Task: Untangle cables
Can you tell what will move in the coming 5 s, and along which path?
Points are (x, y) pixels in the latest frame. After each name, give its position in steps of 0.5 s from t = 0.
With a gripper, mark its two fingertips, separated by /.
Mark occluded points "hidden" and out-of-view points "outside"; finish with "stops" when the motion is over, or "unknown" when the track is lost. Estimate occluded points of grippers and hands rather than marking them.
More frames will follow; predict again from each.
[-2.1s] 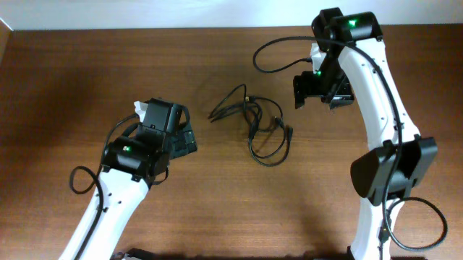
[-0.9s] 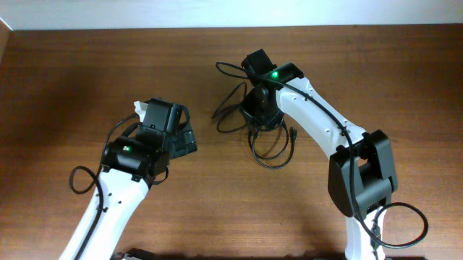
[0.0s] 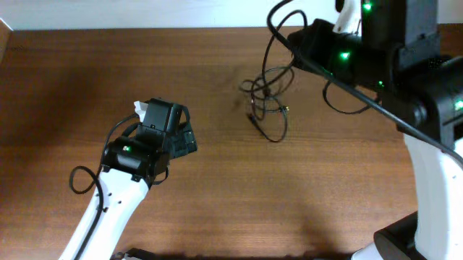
long black cable: (273, 77) (310, 84) (310, 88) (299, 82) (305, 81) (312, 64) (311, 61) (407, 80) (414, 105) (422, 108) (422, 108)
short coiled black cable: (268, 108) (299, 137) (304, 150) (290, 144) (288, 142) (292, 139) stops
robot's left gripper: (148, 146)/(185, 135) (148, 146)/(185, 135) (186, 144)/(219, 135) (212, 132)/(242, 146) (228, 136)/(254, 158) stops
robot's right gripper: (290, 44)/(290, 44) (333, 47)/(333, 47) (318, 64)/(318, 64) (293, 49)/(293, 49) (329, 32)/(329, 32) outside outside outside outside (452, 105)/outside (358, 94)/(379, 101)

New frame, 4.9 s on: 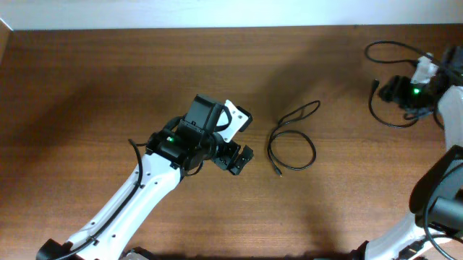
short coiled black cable: (293, 139) (293, 139) (293, 139) (294, 139) (303, 138) (333, 127) (350, 104) (432, 87) hidden hidden hidden
robot's right gripper: (380, 93)/(399, 103) (295, 131)/(316, 127) (283, 148)/(301, 142) (260, 157)/(279, 150) (276, 153)/(293, 148) (313, 143)/(314, 143) (325, 64)/(325, 64) (430, 63)/(430, 63) (383, 61)/(414, 73) (328, 98)/(365, 103) (325, 99)/(362, 103)

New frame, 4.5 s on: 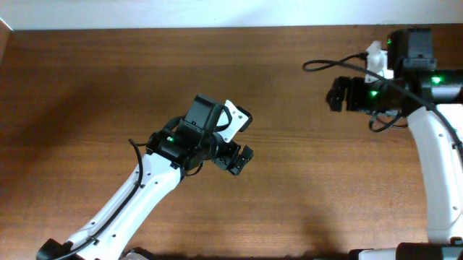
robot's left gripper: (225, 135)/(252, 156) (225, 135)/(252, 156) (225, 135)/(252, 156) (225, 135)/(252, 156) (225, 135)/(252, 156) (199, 154)/(226, 179) (191, 159)/(218, 186) (149, 154)/(187, 164) (123, 158)/(162, 159) stops
robot's right gripper: (328, 98)/(365, 103) (325, 99)/(362, 103) (325, 99)/(362, 103) (325, 99)/(362, 103) (325, 99)/(362, 103) (324, 99)/(361, 103) (324, 99)/(361, 103) (324, 99)/(361, 103) (324, 99)/(361, 103) (324, 99)/(361, 103) (298, 108)/(333, 104)

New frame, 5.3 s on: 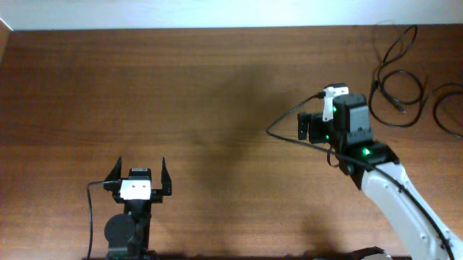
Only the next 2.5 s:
robot's right gripper: (300, 116)/(334, 113) (311, 140)/(346, 136) (314, 149)/(349, 145) (318, 161)/(354, 156) stops

